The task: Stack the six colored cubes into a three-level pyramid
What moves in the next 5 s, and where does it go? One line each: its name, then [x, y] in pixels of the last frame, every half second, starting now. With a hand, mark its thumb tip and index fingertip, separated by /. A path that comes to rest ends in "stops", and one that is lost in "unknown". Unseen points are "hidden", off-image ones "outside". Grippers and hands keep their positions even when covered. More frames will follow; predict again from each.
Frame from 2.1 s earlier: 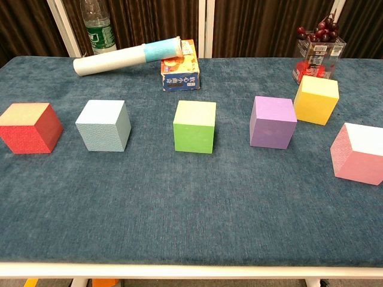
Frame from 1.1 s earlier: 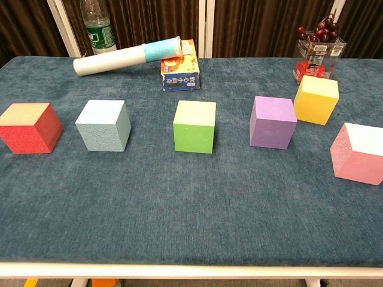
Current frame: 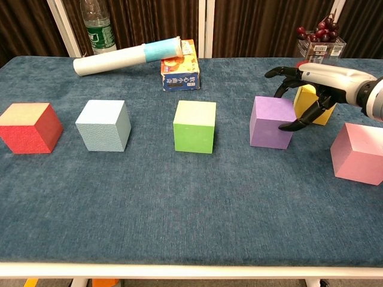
purple cube: [272, 122] [273, 117] [246, 120] [237, 122] [234, 125] stops
left robot hand: outside outside outside outside outside outside outside outside outside [33, 110]/[65, 63] [75, 131]/[107, 84]
right robot hand: [279, 127]/[265, 76] [279, 121]/[264, 70] [253, 122]/[236, 72] [242, 125]/[226, 76] [238, 128]/[223, 80] [238, 129]/[222, 81] [238, 130]/[221, 81] [242, 132]/[224, 81] [351, 55]/[341, 2] outside outside

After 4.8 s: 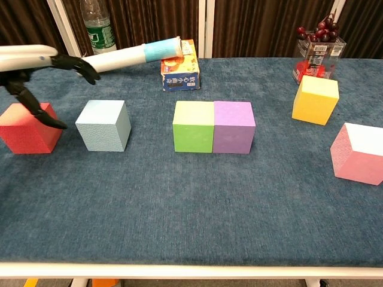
light blue cube: [105, 126] [105, 126] [108, 126] [133, 114] [149, 119] [154, 122] [155, 125] stops
left robot hand: [66, 127]/[99, 78] [88, 137]/[117, 91] [101, 136]/[124, 97] [126, 124]/[146, 86] [144, 129]/[163, 91] [149, 132]/[168, 95] [151, 135]/[170, 98] [153, 136]/[171, 98] [154, 137]/[174, 97] [155, 138]/[177, 97] [120, 109]/[147, 63]

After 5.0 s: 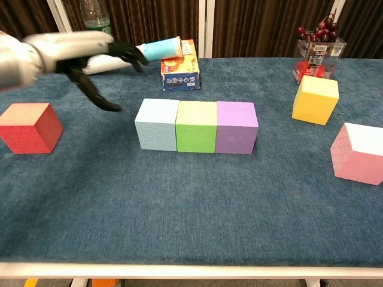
red cube: [31, 128] [31, 128] [31, 128] [32, 127] [74, 85] [129, 69] [159, 82] [167, 88] [171, 92] stops
left robot hand: [120, 109]/[147, 63] [31, 128]/[67, 83] [28, 140]/[60, 98] [28, 138]/[50, 101] [67, 96]/[87, 53] [123, 79]/[145, 28] [156, 91]/[179, 49] [166, 96]/[188, 58] [168, 99]/[193, 61] [171, 98]/[201, 55] [172, 92]/[207, 44]

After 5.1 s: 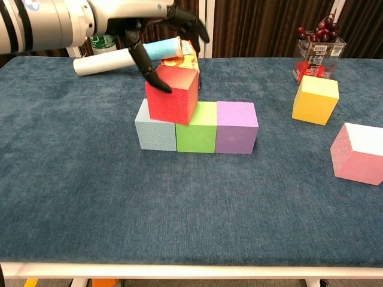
left robot hand: [172, 91]/[208, 42] [162, 104]/[199, 62] [166, 100]/[196, 65] [169, 96]/[194, 62] [172, 96]/[196, 62] [174, 100]/[197, 66] [174, 103]/[197, 68] [175, 100]/[203, 60] [175, 100]/[205, 59] [182, 95]/[204, 57] [180, 97]/[202, 59]

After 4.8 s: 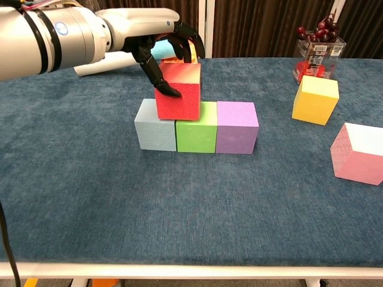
yellow cube: [316, 100] [316, 100] [316, 100] [316, 100] [316, 100] [316, 100] [316, 100] [311, 97] [302, 98] [297, 103] [293, 106]
left robot hand: [181, 96]/[203, 57] [179, 99]/[200, 61] [177, 102]/[201, 61] [176, 101]/[204, 50] [111, 60]/[138, 18] outside outside outside outside outside outside
right robot hand: outside outside outside outside outside [369, 91]/[331, 39] [351, 105]/[309, 57] [331, 106]/[293, 70] [319, 99]/[289, 70] [318, 97]/[294, 57] [321, 102]/[297, 45]

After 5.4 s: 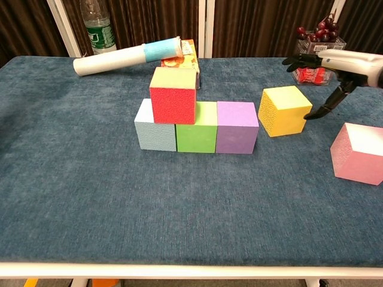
yellow cube: [284, 111] [283, 102] [282, 77] [244, 83] [226, 91] [222, 94] [222, 94] [222, 94] [222, 94] [224, 89] [228, 83]
right robot hand: [305, 118]/[283, 63] [290, 105]/[274, 59] [293, 79]/[276, 25] [250, 83]/[235, 29] [229, 93]/[215, 38] [226, 97]/[211, 39] [253, 100]/[226, 35] [246, 106]/[210, 41] [234, 102]/[200, 41] [232, 95]/[204, 38] [235, 88]/[211, 33]

